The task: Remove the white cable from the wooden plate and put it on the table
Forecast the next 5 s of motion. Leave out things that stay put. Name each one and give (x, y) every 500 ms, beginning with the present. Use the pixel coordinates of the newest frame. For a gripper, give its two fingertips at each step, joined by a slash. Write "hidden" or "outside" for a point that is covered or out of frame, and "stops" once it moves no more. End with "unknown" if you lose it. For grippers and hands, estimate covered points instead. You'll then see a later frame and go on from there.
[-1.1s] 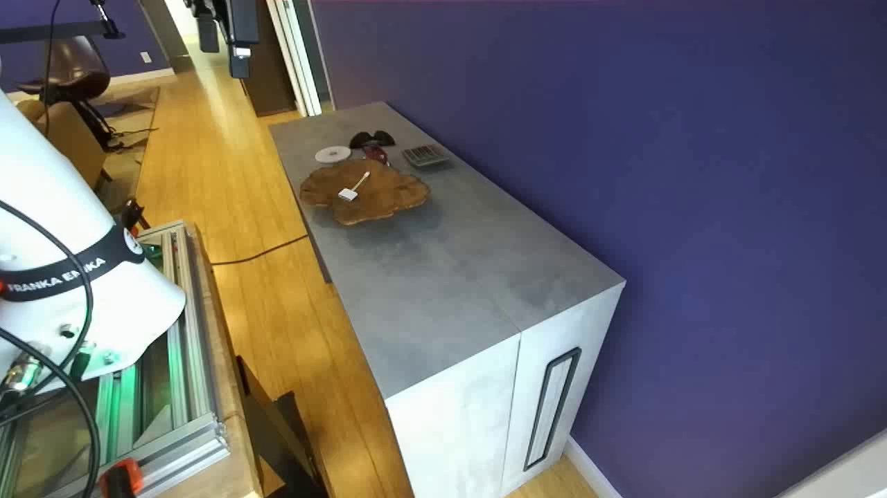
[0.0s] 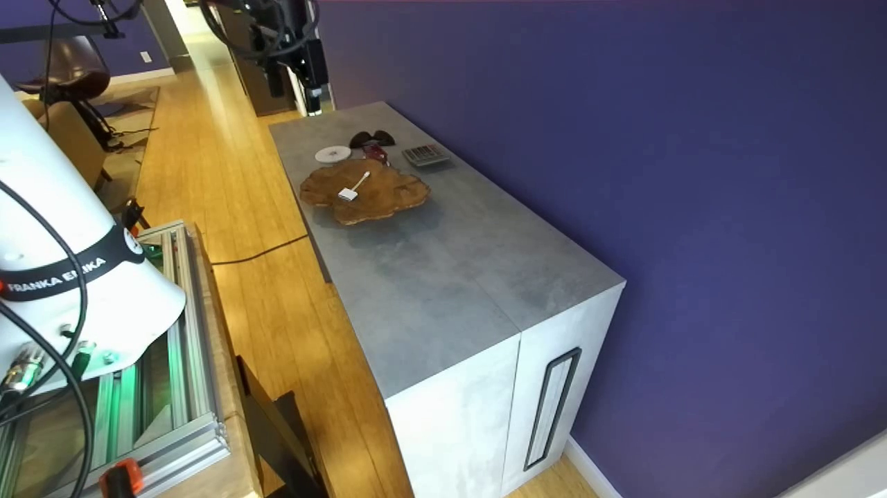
white adapter cable: (353, 188) (353, 188) (353, 188) (353, 188) (353, 188) (356, 187) (367, 178) (383, 161) (422, 157) (449, 179) (431, 205)
gripper: (315, 111)/(282, 98) (325, 153)/(293, 143) (334, 157)/(302, 147) (345, 176)/(317, 166) (352, 187)/(337, 182) (361, 189)/(358, 187) (365, 182)/(364, 182) (392, 144)/(391, 144) (434, 157)/(433, 157) (457, 181)/(456, 180) (430, 213)/(429, 212)

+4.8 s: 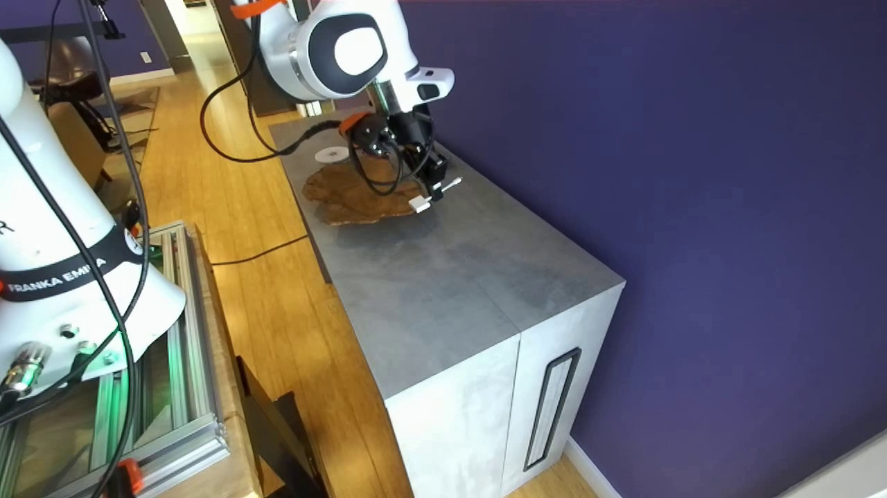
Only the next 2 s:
white adapter cable: (432, 196) (428, 219) (425, 238) (425, 247) (425, 249)
gripper: (438, 198)/(437, 198) (431, 226)/(430, 225) (430, 240)/(429, 239) (434, 247)/(428, 241) (447, 193)/(429, 181)

